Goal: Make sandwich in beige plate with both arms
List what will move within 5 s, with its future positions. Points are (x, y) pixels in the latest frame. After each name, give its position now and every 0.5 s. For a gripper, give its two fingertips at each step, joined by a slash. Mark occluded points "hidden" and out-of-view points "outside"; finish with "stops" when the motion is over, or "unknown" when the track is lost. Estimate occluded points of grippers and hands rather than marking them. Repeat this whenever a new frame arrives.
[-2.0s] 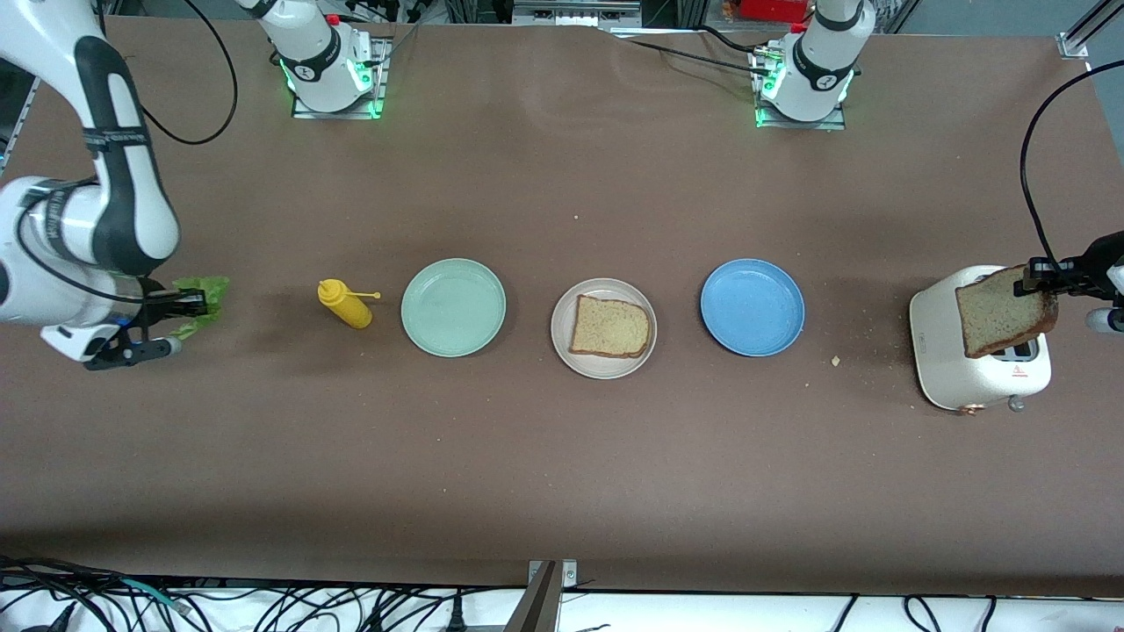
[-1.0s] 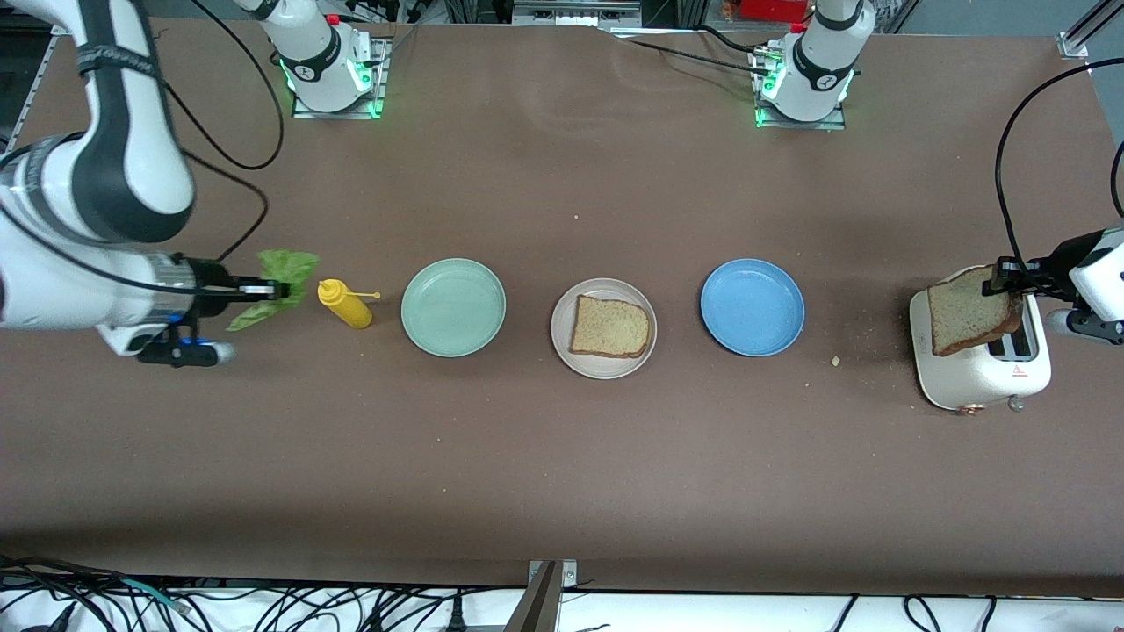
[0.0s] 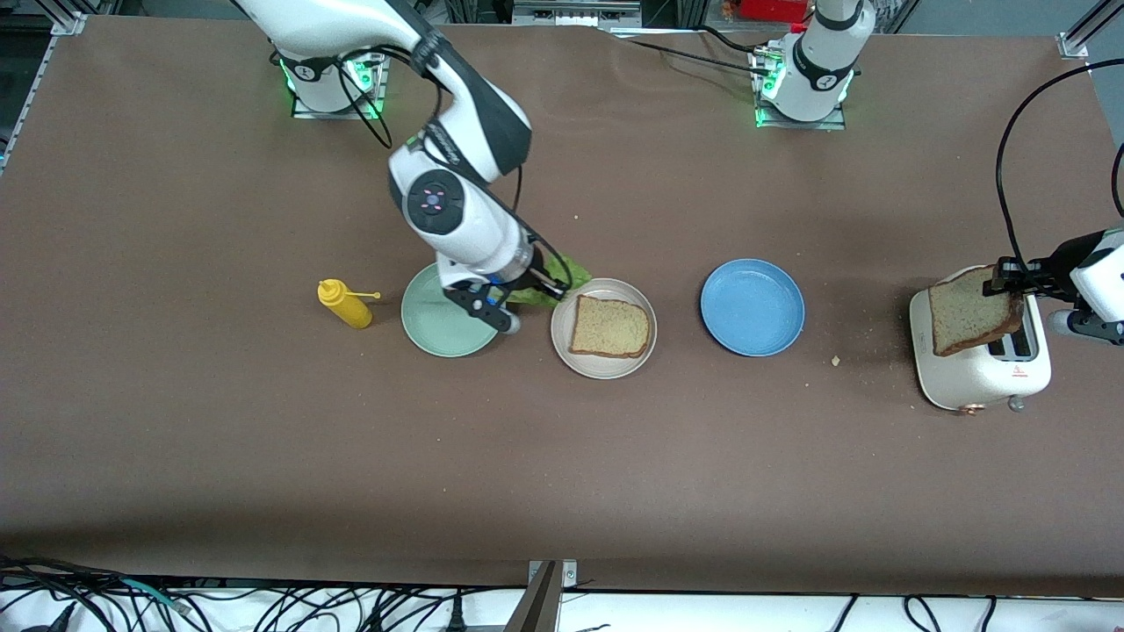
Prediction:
green lettuce leaf: (550, 281) (588, 304) (600, 326) stops
slice of bread: (975, 311) (975, 311) (974, 311) (926, 312) (818, 316) (724, 316) (669, 322) (631, 327) (617, 318) (605, 313) (601, 312)
robot's left gripper: (985, 289)/(990, 290) (985, 289)/(991, 290) (986, 289)/(991, 290) (942, 290)/(946, 292) (833, 300)/(836, 302) (737, 299)/(739, 300) (680, 302)/(683, 304) (641, 311)/(644, 312) (626, 302)/(629, 303) (610, 297)/(613, 299) (611, 296)/(614, 297)
robot's right gripper: (548, 289)/(552, 292) (597, 306)/(601, 308) (600, 322)/(609, 329) (587, 308)/(621, 332) (491, 319)/(536, 342) (328, 337)/(385, 349) (181, 308)/(239, 312) (108, 255)/(172, 260) (107, 220)/(170, 224) (106, 217)/(173, 221) (100, 213)/(166, 218)

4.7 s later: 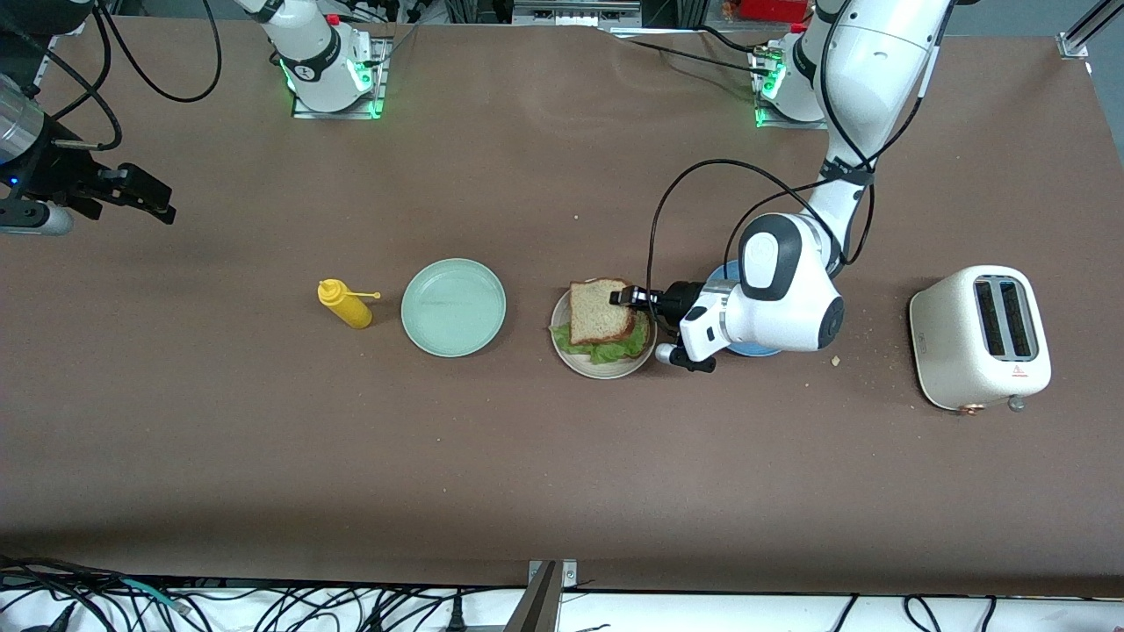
robot's left gripper: (610, 297)/(613, 298) (611, 296)/(615, 297) (606, 301)/(625, 306) (615, 312)/(645, 318) (656, 340)/(688, 344) (729, 359)/(767, 361) (805, 347)/(853, 351) (879, 323)/(935, 327) (915, 277)/(976, 283) (945, 235)/(1012, 241) (943, 236)/(1009, 240)

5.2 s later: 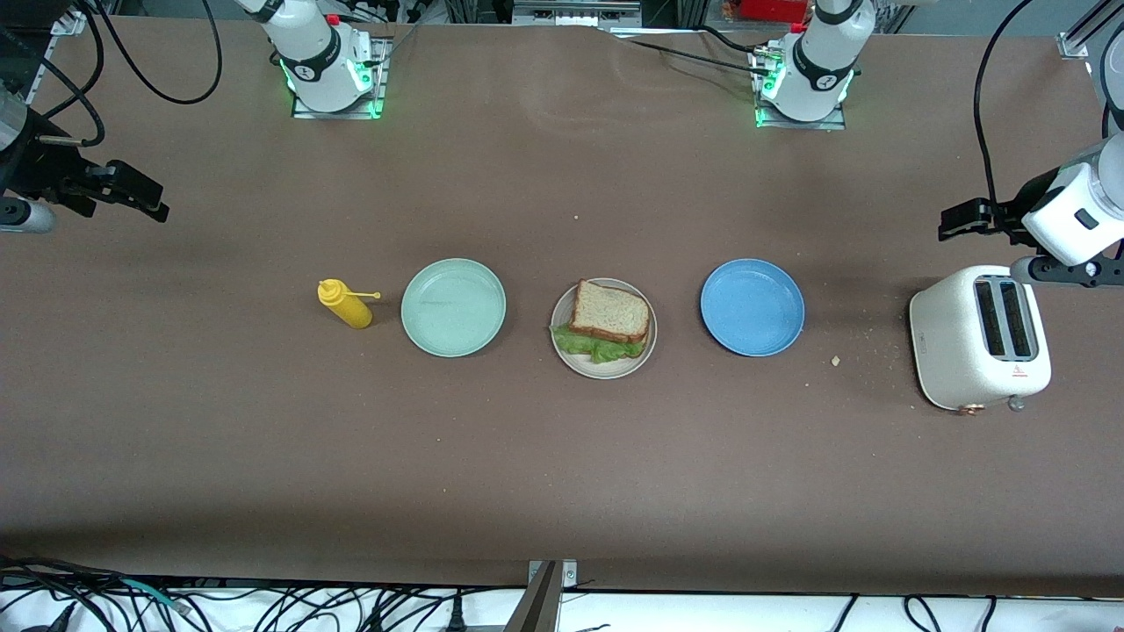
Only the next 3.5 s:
robot's left gripper: (942, 233)/(1008, 237) (953, 216)/(1019, 220) (964, 213)/(1032, 217) (978, 193)/(1050, 196) (966, 193)/(1039, 193) (954, 207)/(1025, 207) (949, 219)/(1018, 219) (947, 225)/(1016, 225)

